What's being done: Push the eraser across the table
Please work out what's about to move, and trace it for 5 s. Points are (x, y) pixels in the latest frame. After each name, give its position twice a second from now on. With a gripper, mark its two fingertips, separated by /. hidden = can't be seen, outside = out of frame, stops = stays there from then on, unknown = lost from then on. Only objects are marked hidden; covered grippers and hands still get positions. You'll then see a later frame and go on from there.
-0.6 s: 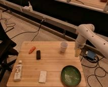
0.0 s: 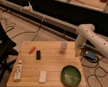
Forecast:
robot's right gripper: (75, 57)/(75, 49) (75, 57)/(75, 49) (75, 57)/(75, 49) (75, 55)/(75, 51) (75, 53)/(75, 53) (64, 57)/(64, 56) (57, 59)/(57, 59) (57, 59)/(57, 59) (50, 61)/(50, 60) (42, 59)/(42, 58) (40, 57)/(40, 57)

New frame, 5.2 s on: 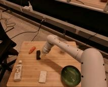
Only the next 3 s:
black eraser: (38, 55) (38, 55) (38, 55) (38, 55) (38, 55) (34, 54) (32, 53)
robot's right gripper: (40, 57)/(40, 56) (41, 54)/(41, 54) (41, 54)/(41, 53) (41, 54)/(41, 53) (40, 55)/(40, 54) (37, 55)/(37, 54) (34, 54)/(34, 53)

